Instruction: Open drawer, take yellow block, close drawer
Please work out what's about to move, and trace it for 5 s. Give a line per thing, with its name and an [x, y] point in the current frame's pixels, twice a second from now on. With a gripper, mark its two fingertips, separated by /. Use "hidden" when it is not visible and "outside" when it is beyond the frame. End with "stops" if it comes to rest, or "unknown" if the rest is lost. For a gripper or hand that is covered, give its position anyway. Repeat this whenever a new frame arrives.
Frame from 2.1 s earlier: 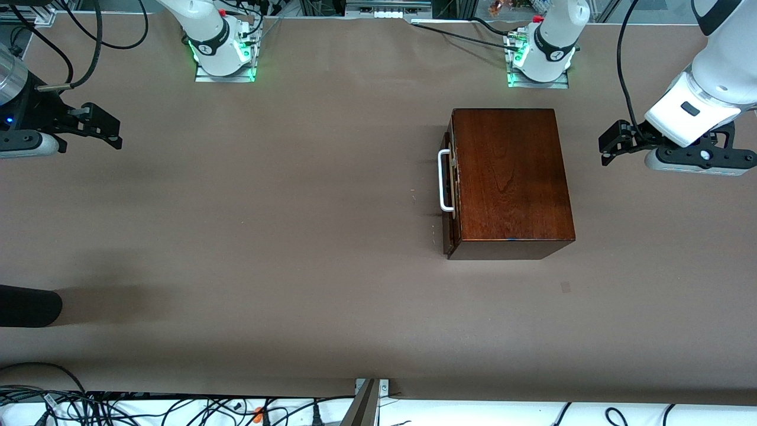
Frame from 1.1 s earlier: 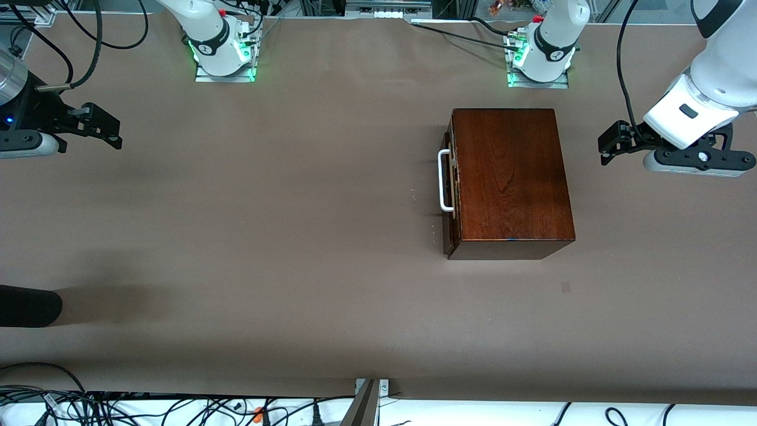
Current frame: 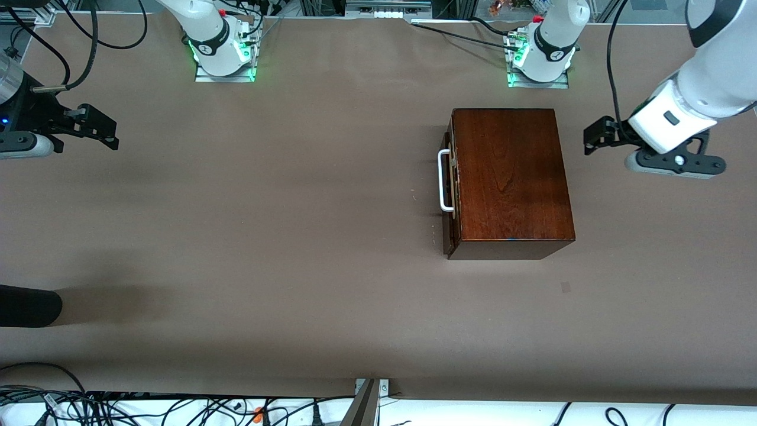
wooden drawer with white handle: [504, 182] [504, 182] [504, 182] [504, 182] [504, 182] [504, 182] [504, 182] [504, 182] [503, 182] [495, 182] [482, 182]
robot's left gripper: [588, 151]/[634, 156] [528, 149]/[572, 157] [447, 170]/[488, 177] [417, 167]/[454, 173] [412, 161]/[446, 167] [411, 165]/[444, 169] [411, 165]/[442, 168] [410, 166]/[442, 170] [409, 167]/[441, 170] [400, 166]/[431, 169] [384, 166]/[416, 169]

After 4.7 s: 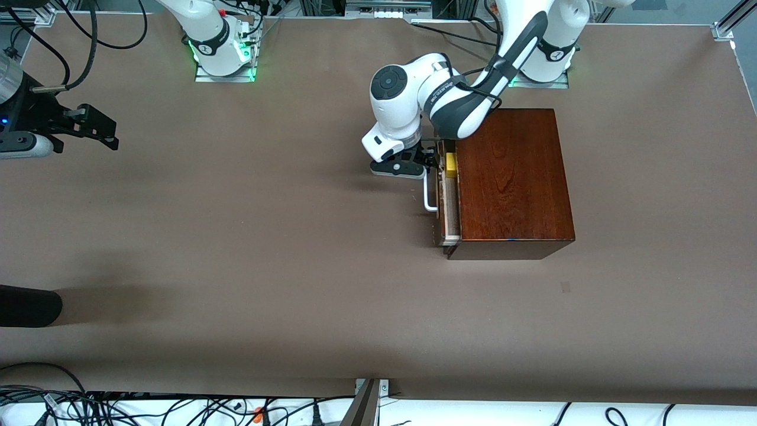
wooden drawer with white handle: [490, 182] [477, 182] [464, 182] [457, 182] stops
yellow block: [455, 164] [442, 164] [430, 164] [424, 163] stops
robot's left gripper: [395, 166]/[426, 169] [378, 167]/[409, 170] [368, 167]/[400, 170] [363, 165]/[395, 168] [362, 157]/[394, 160] [372, 148]/[407, 151] [446, 158]/[491, 162] [556, 158]/[604, 164] [595, 162]/[644, 163] [608, 150]/[657, 152] [609, 152]/[658, 155]
robot's right gripper: [64, 148]/[114, 145] [63, 148]/[114, 145] [63, 148]/[114, 145] [63, 148]/[114, 145] [63, 148]/[114, 145] [63, 149]/[113, 147] [80, 159]/[128, 156] [138, 160]/[184, 149] [237, 138]/[278, 116] [348, 148]/[372, 119] [410, 169]/[418, 137]

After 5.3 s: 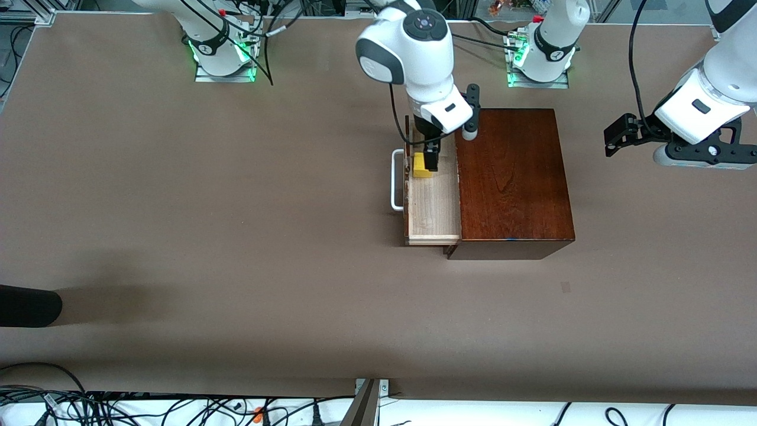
yellow block: [423, 163] [423, 163] [423, 163] [423, 165] [423, 167] [408, 167] [286, 203] [173, 227] [170, 241] [192, 237] [204, 231]
robot's left gripper: [608, 152]/[657, 155] [608, 152]/[657, 155] [608, 151]/[657, 154] [608, 151]/[657, 154] [608, 151]/[657, 154] [608, 151]/[657, 154] [608, 151]/[657, 154] [600, 149]/[650, 153] [553, 128]/[598, 145] [465, 118]/[495, 148] [402, 120]/[413, 157]
robot's right gripper: [434, 171]/[437, 141] [430, 179]/[431, 149] [422, 177]/[423, 147] [421, 179]/[422, 151] [422, 176]/[423, 159] [406, 173]/[409, 154] [270, 208]/[286, 186] [146, 234]/[168, 217] [153, 244]/[174, 236] [181, 237]/[200, 234] [195, 230]/[213, 228]

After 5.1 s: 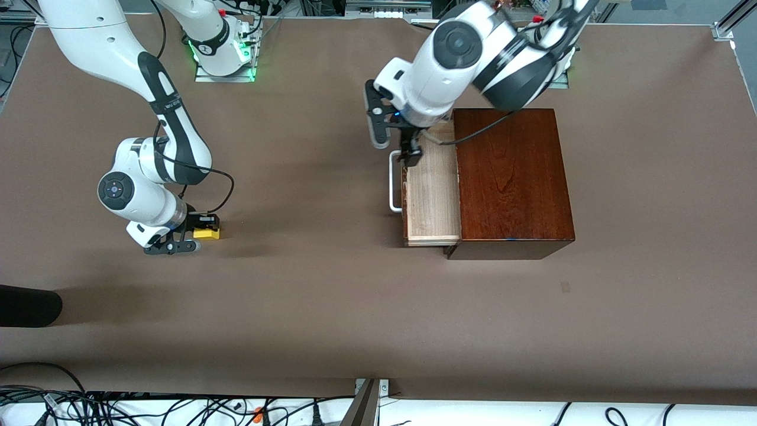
wooden drawer with white handle: [457, 182] [457, 182] [457, 182] [461, 182] [478, 182] [498, 182] stops
robot's left gripper: [395, 123]/[402, 160] [374, 147]/[369, 178] [382, 160]/[374, 190] [389, 159]/[382, 189] [413, 163]/[408, 194] [430, 168]/[427, 200] [433, 168]/[431, 201] [428, 156]/[432, 190] [484, 142]/[508, 176] [579, 146]/[623, 172] [612, 157]/[663, 161]
robot's right gripper: [195, 229]/[213, 228] [175, 232]/[208, 229] [114, 178]/[156, 173] [85, 155]/[131, 149] [73, 156]/[122, 152] [81, 156]/[129, 151] [79, 157]/[128, 151] [80, 157]/[129, 152] [80, 158]/[128, 153] [79, 163]/[127, 158] [77, 164]/[126, 159]

